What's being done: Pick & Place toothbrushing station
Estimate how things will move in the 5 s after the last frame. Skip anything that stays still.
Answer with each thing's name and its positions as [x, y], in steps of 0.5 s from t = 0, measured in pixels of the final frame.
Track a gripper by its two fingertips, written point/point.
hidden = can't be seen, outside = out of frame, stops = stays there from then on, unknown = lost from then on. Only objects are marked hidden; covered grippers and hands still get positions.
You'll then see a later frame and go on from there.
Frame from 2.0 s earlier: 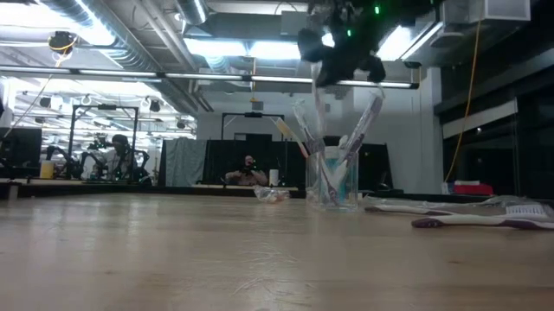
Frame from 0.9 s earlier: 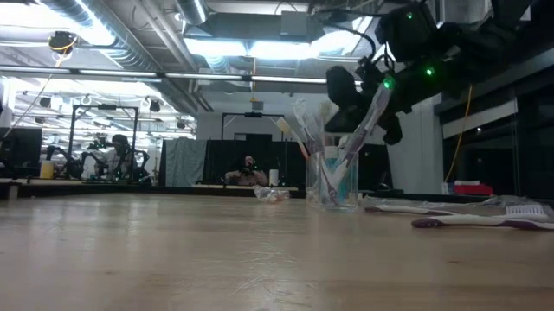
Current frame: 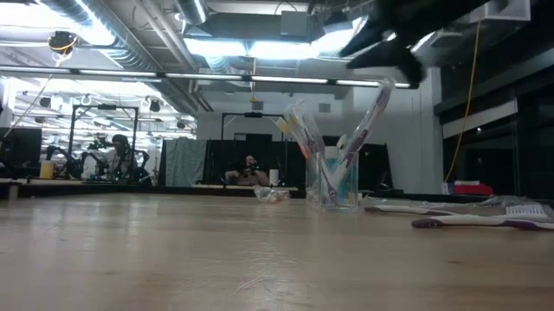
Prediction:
purple and white toothbrush: [485, 220] [485, 220] [485, 220] [464, 215] [443, 210] [422, 205] stops
wrapped purple toothbrush: [463, 206] [463, 206] [463, 206] [447, 204] [430, 203] [414, 202] stops
wrapped purple toothbrush: [420, 208] [420, 208] [420, 208] [415, 207] [411, 206] [407, 205] [410, 205] [414, 205] stops
robot's right gripper: [335, 55]/[341, 65] [513, 99]/[532, 108] outside outside [485, 206]/[499, 208] [466, 205]/[478, 207] [447, 206]/[457, 208] [396, 200]/[404, 202] [404, 164]/[411, 166] [410, 189]/[417, 190] [394, 191]/[409, 195]

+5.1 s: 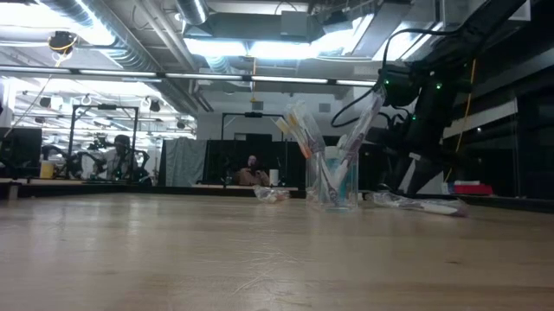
purple and white toothbrush: [422, 206] [424, 206] [422, 206] [404, 206] [402, 205] [399, 205] stops
wrapped purple toothbrush: [412, 203] [412, 203] [409, 203] [396, 202] [398, 203] [397, 203] [396, 203] stops
wrapped purple toothbrush: [415, 205] [419, 205] [417, 205] [410, 204] [380, 166] [356, 141] [347, 141] [333, 141] [319, 140] stops
robot's right gripper: [394, 191]/[409, 195] [389, 202]/[405, 206] [392, 206]/[402, 208] [393, 204]/[393, 204] [398, 165]/[398, 165] [409, 135]/[409, 135] [395, 152]/[405, 156] [372, 150]/[382, 156] [393, 172]/[404, 176] [374, 190]/[385, 195] [370, 197]/[381, 202]

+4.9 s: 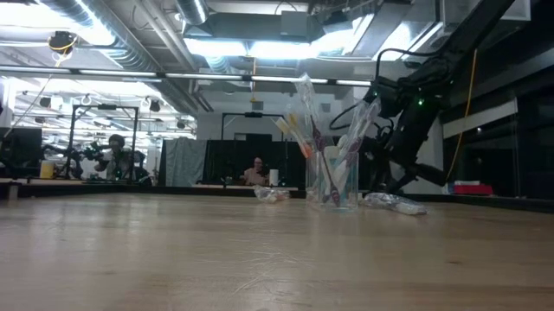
purple and white toothbrush: [398, 205] [391, 204] [377, 171] [363, 102] [328, 150] [328, 150] [328, 150] [328, 150] [328, 152] [326, 151] [323, 142]
wrapped purple toothbrush: [393, 203] [384, 202] [362, 202] stops
robot's right gripper: [370, 193]/[380, 198] [372, 200]/[380, 203] [369, 173]/[370, 173] [369, 57]/[370, 58] [349, 20]/[349, 20] [324, 15]/[326, 18] [329, 77]/[334, 84] [333, 104]/[333, 106] [324, 123]/[324, 125] [312, 122]/[313, 123] [311, 120]/[311, 121]

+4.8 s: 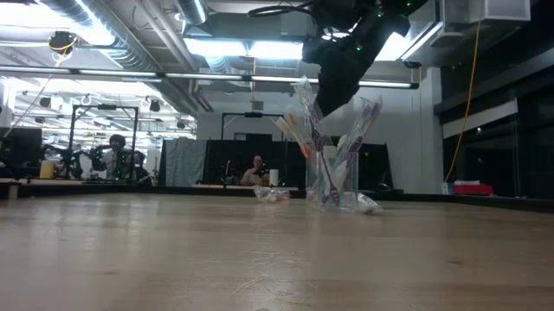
purple and white toothbrush: [325, 150] [320, 130] [326, 78] [323, 69] [327, 108] [325, 135] [319, 142] stops
robot's right gripper: [309, 120]/[310, 121] [310, 90]/[310, 90] [325, 15]/[325, 15] [323, 16]/[323, 16] [325, 72]/[325, 72] [342, 113]/[347, 117] [383, 55]/[392, 64] [459, 147]/[469, 149] [435, 162]/[440, 170] [430, 159]/[427, 164] [394, 205]/[394, 205]

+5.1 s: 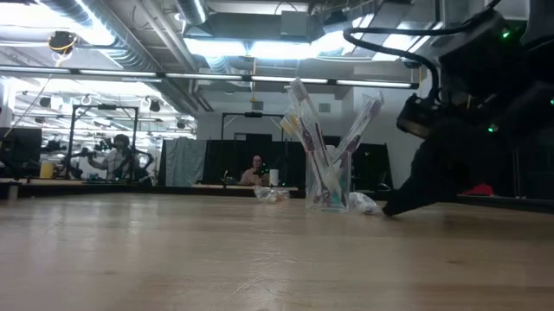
wrapped purple toothbrush: [362, 202] [358, 202] [356, 202] [412, 134] [480, 233] [480, 232] [481, 231] [473, 217] [414, 177] [355, 137] [334, 124]
robot's right gripper: [386, 210]/[386, 210] [364, 214]/[367, 215] [359, 212]/[359, 212] [420, 100]/[419, 101] outside [509, 149]/[549, 186] [419, 211]/[446, 226] [414, 221]/[415, 221] [352, 77]/[352, 77] [326, 64]/[326, 64] [339, 102]/[339, 102]

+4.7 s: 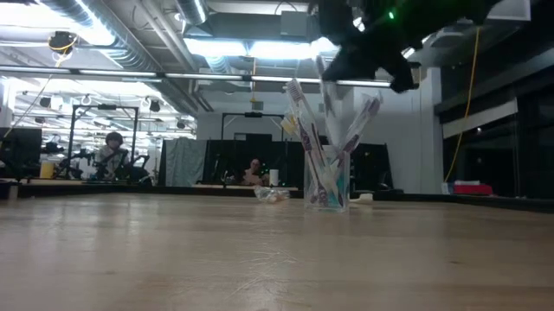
clear plastic toothbrush holder: [326, 181] [326, 181] [326, 181] [326, 181] [326, 181] [326, 181] [327, 180] [329, 176] [345, 178] [356, 181] [356, 181]
wrapped orange toothbrush: [313, 154] [313, 154] [313, 154] [313, 154] [313, 154] [313, 154] [317, 154] [336, 155] [332, 155] stops
purple and white toothbrush: [317, 142] [315, 143] [313, 144] [311, 145] [311, 145] [311, 145] [308, 146] [291, 149] [322, 144] [347, 145] [347, 145]
wrapped purple toothbrush: [332, 121] [335, 126] [338, 130] [342, 135] [342, 135] [342, 135] [341, 135] [335, 136] [362, 134] [373, 135] [373, 135]
wrapped purple toothbrush: [307, 144] [308, 145] [310, 145] [311, 145] [311, 145] [311, 145] [308, 144] [297, 139] [324, 142] [342, 149] [342, 149]
wrapped purple toothbrush: [347, 149] [348, 149] [348, 149] [349, 149] [349, 149] [349, 149] [346, 149] [333, 149] [359, 148] [377, 151] [377, 151]
teal toothpaste tube: [330, 175] [330, 175] [330, 175] [330, 175] [330, 175] [330, 175] [330, 175] [332, 172] [340, 174] [345, 176] [345, 176]
robot's left gripper: outside outside outside outside [203, 84]/[205, 81] [237, 138]/[246, 132] [261, 177]/[277, 169] [261, 192]/[277, 186] [273, 179]/[288, 171] [292, 155]/[306, 146] [258, 164]/[273, 160]
robot's right gripper: [323, 72]/[323, 72] [342, 102]/[343, 103] [343, 71]/[352, 84] outside outside outside outside outside outside outside outside

